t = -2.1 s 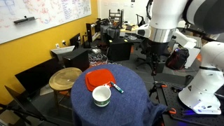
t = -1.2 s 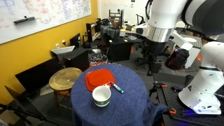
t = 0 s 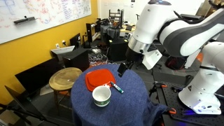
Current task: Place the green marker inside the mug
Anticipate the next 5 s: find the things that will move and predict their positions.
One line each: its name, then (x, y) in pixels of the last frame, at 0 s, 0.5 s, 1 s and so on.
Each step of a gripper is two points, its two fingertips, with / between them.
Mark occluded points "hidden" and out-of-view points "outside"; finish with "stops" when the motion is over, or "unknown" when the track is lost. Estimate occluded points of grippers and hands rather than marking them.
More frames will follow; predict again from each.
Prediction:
gripper: (128, 69)/(120, 76) (127, 71)/(118, 77) (122, 73)/(114, 79) (122, 79)/(115, 85) (123, 81)/(115, 87) (120, 80)/(113, 85) (119, 81)/(112, 86) (119, 83)/(112, 88) (118, 85)/(113, 89) (116, 87)/(114, 88) (117, 84)/(116, 85)

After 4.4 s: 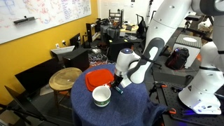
green marker: (117, 88) (118, 85) (119, 82) (119, 79) (116, 77) (113, 77) (110, 77) (105, 78) (99, 79) (95, 81) (93, 82)
gripper: (116, 87)/(114, 88) (117, 85)/(115, 86) (119, 81)/(117, 82) (118, 77)/(116, 78) (116, 74)/(114, 76) (113, 75)/(111, 77) (109, 75)/(107, 77) (103, 76)/(102, 78) (97, 77)/(96, 79) (94, 79)/(93, 81) (92, 79)/(91, 82)

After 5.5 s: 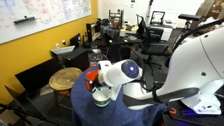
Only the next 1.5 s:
green marker: (93, 85) (96, 89) (99, 94) (99, 94)
gripper: (92, 82)/(91, 85) (95, 78)/(90, 86) (98, 73)/(90, 82) (105, 65)/(97, 73)

